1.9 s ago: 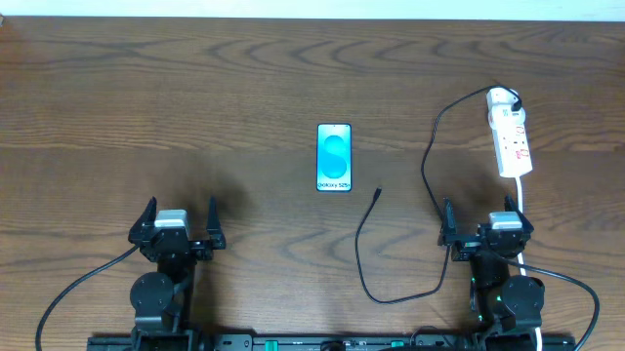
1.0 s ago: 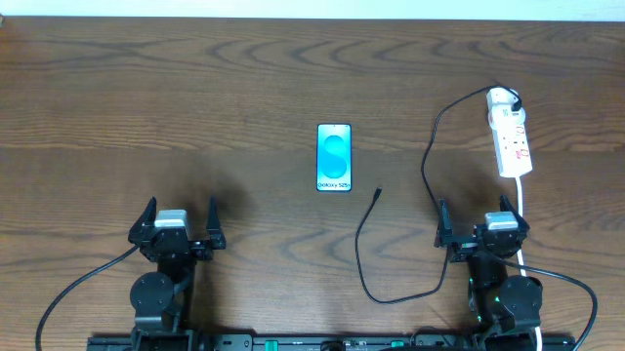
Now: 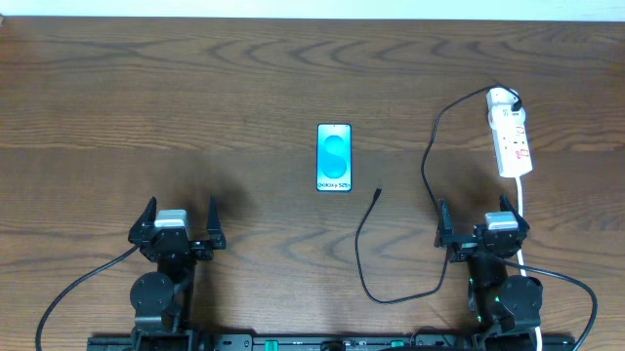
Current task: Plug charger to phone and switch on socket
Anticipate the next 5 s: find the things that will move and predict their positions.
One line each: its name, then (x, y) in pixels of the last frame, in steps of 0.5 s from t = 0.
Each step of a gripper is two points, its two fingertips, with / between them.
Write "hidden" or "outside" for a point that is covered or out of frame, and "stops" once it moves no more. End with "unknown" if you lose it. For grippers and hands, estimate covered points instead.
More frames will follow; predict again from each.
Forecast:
robot's left gripper: (157, 201)/(211, 200) (157, 201)/(211, 200) (157, 202)/(210, 199) (154, 174)/(209, 173) (179, 166)/(231, 169) (195, 160)/(245, 160) (231, 153)/(282, 155) (255, 162)/(304, 160) (285, 153)/(334, 155) (295, 132)/(342, 130) (294, 143)/(338, 140)

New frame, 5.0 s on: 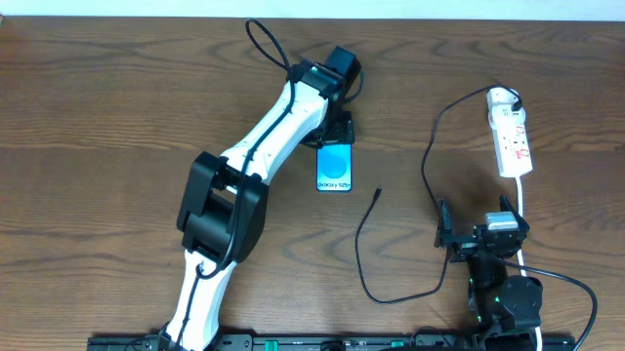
blue-screen smartphone: (334, 157) (334, 157) (334, 157) (334, 157) (334, 157) (334, 157) (334, 157) (329, 155) (332, 151) (331, 135) (321, 111)
robot's left gripper: (294, 143)/(338, 140) (301, 144)/(345, 141) (313, 145)/(356, 145) (313, 156)/(354, 156) (316, 158)/(358, 158) (316, 160)/(356, 160) (319, 160)/(353, 160) (314, 159)/(345, 158) (324, 152)/(357, 147) (327, 143)/(350, 122) (318, 123)/(330, 92)

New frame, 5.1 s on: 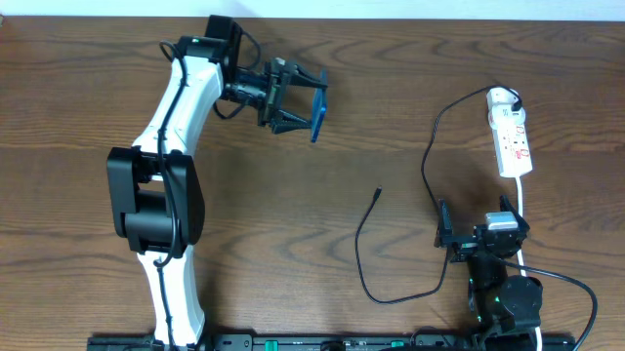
robot's left gripper: (314, 120)/(324, 87) (313, 113)/(319, 77) (310, 114)/(317, 78) (310, 115)/(317, 79) (310, 114)/(316, 79) (310, 114)/(316, 79) (310, 115)/(316, 79) (310, 115)/(317, 79) (310, 115)/(316, 79) (309, 115)/(316, 81) (301, 121)/(313, 90)

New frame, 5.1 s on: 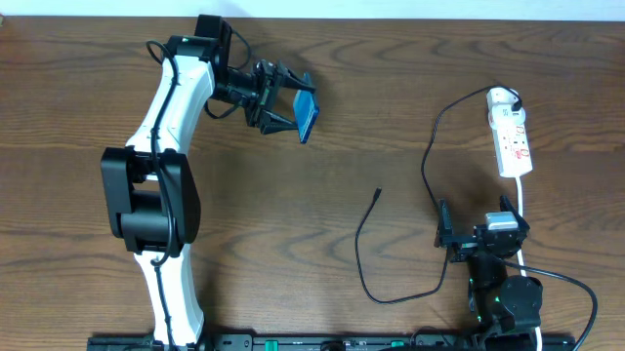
blue-screen smartphone: (306, 108) (307, 137) (312, 149) (310, 149) (310, 148) (320, 149) (333, 145) (329, 130) (326, 115) stops
robot's left gripper: (299, 123)/(313, 92) (300, 148)/(326, 127) (298, 155)/(330, 147) (295, 151)/(328, 148) (295, 150)/(328, 149) (313, 158)/(346, 154) (319, 150)/(344, 127) (323, 132)/(342, 103) (325, 128)/(341, 97) (328, 128)/(344, 96) (332, 129)/(349, 97)
robot's right gripper: (444, 200)/(500, 194) (444, 200)/(500, 194) (442, 200)/(497, 194) (425, 205)/(458, 200) (414, 211)/(444, 206) (403, 192)/(437, 188) (401, 196)/(428, 201) (373, 151)/(417, 166) (349, 114)/(387, 132) (340, 111)/(370, 124) (341, 111)/(363, 122)

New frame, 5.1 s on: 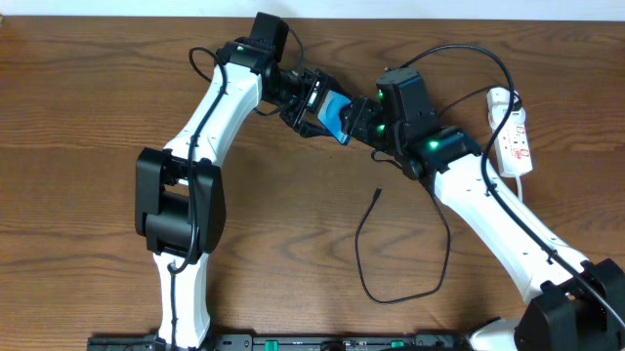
blue-screen smartphone: (331, 114) (333, 115) (336, 116) (336, 116) (336, 116) (379, 107) (370, 105) (362, 102) (356, 102) (352, 103) (350, 102)
robot's left gripper: (332, 129)/(349, 97) (335, 130)/(351, 98) (337, 131)/(354, 100) (337, 131)/(354, 100) (336, 132)/(355, 99) (337, 133)/(359, 90) (342, 125)/(357, 86) (343, 120)/(354, 89) (346, 120)/(356, 88) (350, 114)/(356, 94) (352, 103)/(353, 101)
robot's right gripper: (341, 112)/(362, 122) (344, 113)/(360, 120) (346, 115)/(356, 119) (349, 116)/(352, 118) (352, 119)/(352, 119) (385, 103)/(385, 103) (378, 103)/(378, 103) (371, 99)/(371, 99) (363, 104)/(363, 104) stops

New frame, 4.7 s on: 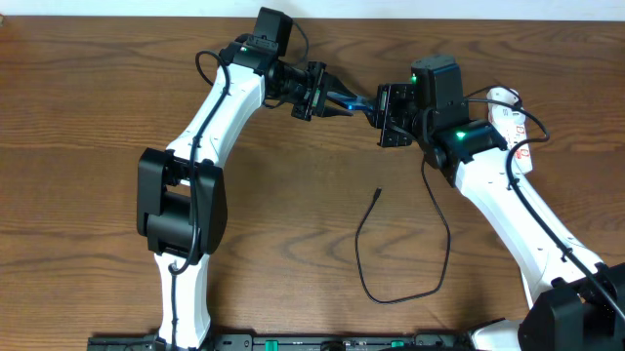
blue-screen smartphone: (352, 103) (350, 100) (350, 102) (313, 92) (276, 82) (264, 85) (259, 86) stops
robot's left gripper: (351, 110)/(355, 97) (352, 103)/(352, 101) (347, 101)/(348, 99) (303, 106)/(304, 105) (277, 82)/(279, 81) (260, 88)/(262, 88) stops
robot's right gripper: (363, 103)/(363, 103) (360, 97)/(359, 104) (368, 59)/(369, 109) (400, 101)/(421, 137) (375, 150)/(412, 171) (379, 179)/(404, 192) (374, 190)/(398, 200) (373, 196)/(389, 204) (375, 195)/(384, 199) stops

